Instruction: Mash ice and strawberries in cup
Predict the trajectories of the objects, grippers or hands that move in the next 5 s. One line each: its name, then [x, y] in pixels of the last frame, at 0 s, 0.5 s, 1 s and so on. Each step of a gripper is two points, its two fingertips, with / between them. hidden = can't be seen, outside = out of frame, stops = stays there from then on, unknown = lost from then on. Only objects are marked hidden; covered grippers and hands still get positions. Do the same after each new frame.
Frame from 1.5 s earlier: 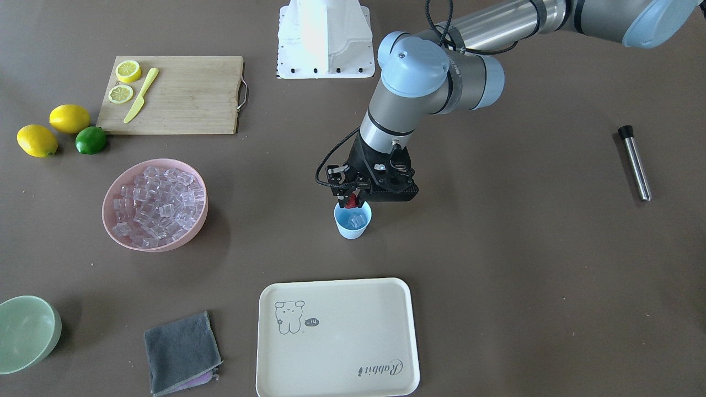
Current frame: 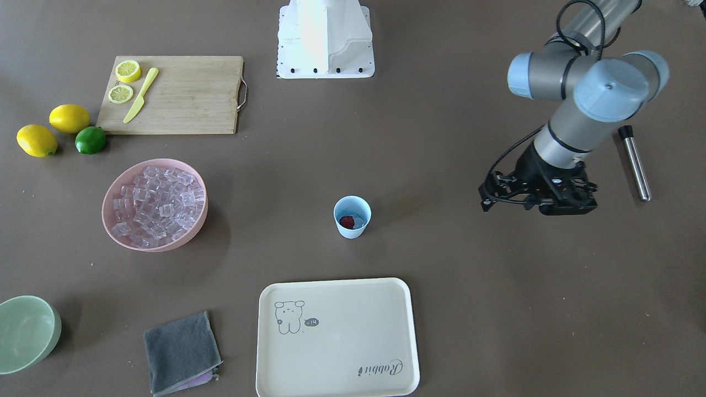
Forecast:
steel muddler with black tip: [634, 163] [634, 163] [634, 163] [634, 163] [634, 163] [634, 163] [631, 170] [627, 178] [601, 191] [544, 212] [487, 232]
robot's left gripper: [520, 207]/[481, 208] [655, 187]/[616, 185] [674, 180]/[638, 178] [669, 177]/[636, 175] [661, 174]/[629, 172] [653, 175]/[624, 172] [645, 175]/[627, 174] [639, 181]/[629, 179] [627, 216]/[615, 213] [615, 248]/[601, 245] [511, 252]/[496, 250]

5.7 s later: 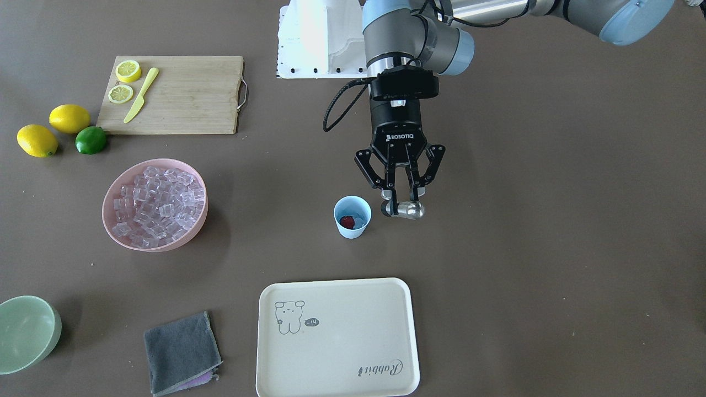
steel muddler with black tip: [403, 208] [385, 206] [368, 204] [364, 206] [363, 209] [360, 211] [357, 212] [357, 213] [368, 209] [391, 201] [427, 195]
robot's left gripper: [416, 216]/[398, 218] [385, 195]/[369, 196] [377, 205]/[362, 206] [375, 208]/[360, 210] [375, 211]/[360, 213] [366, 209]/[351, 211] [360, 210]/[344, 212] [370, 216]/[355, 218] [369, 214]/[355, 216] [370, 210]/[354, 212] [445, 205]/[428, 204]

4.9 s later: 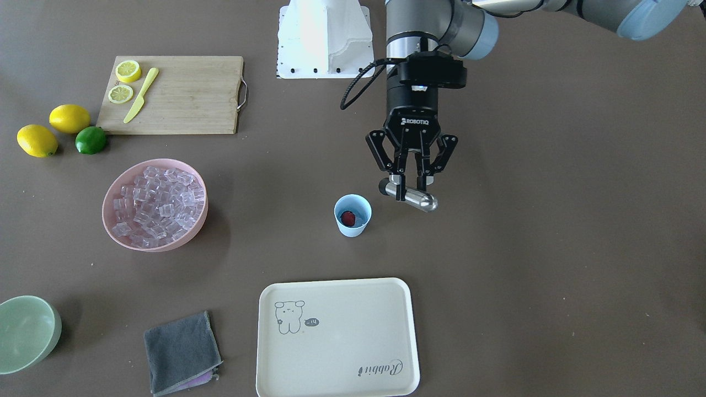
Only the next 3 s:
steel muddler with black tip: [408, 195] [485, 192] [562, 190] [593, 191] stops
robot's left gripper: [416, 204]/[399, 204] [530, 211]/[516, 210] [597, 202]/[584, 202] [603, 203]/[591, 203] [609, 202]/[584, 200] [663, 204]/[625, 203] outside

